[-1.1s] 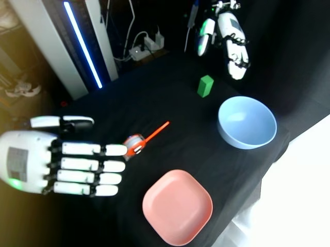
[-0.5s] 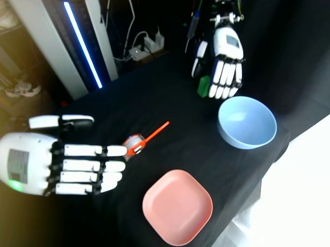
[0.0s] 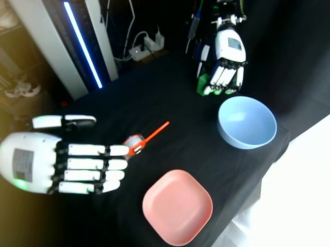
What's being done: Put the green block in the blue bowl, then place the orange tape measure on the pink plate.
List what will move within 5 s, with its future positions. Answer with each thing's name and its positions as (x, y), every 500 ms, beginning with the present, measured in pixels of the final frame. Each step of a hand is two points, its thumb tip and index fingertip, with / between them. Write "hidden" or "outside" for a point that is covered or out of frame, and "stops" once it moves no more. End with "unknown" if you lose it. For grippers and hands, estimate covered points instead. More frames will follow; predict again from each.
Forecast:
green block: (204, 85) (216, 98) (227, 111) (239, 125) stops
orange tape measure: (136, 145) (136, 145) (136, 145) (136, 145) (136, 145) (136, 145) (136, 145) (137, 141) (140, 133) (151, 147) (174, 193)
left robot hand: (95, 120)/(128, 150) (97, 122)/(129, 151) (98, 123)/(130, 151) (99, 125)/(131, 152) (108, 117)/(145, 132) (114, 118)/(152, 131) (125, 127)/(159, 136) (126, 131)/(159, 138) (131, 126)/(163, 130) (143, 139)/(175, 145) (168, 180)/(199, 195)
right robot hand: (199, 77)/(205, 94) (208, 89)/(219, 108) (217, 101)/(234, 121) (226, 113)/(248, 135) (210, 82)/(241, 96) (191, 65)/(222, 76) (190, 66)/(224, 78) (190, 65)/(224, 76) (190, 64)/(224, 77) (190, 65)/(224, 78) (190, 66)/(224, 80)

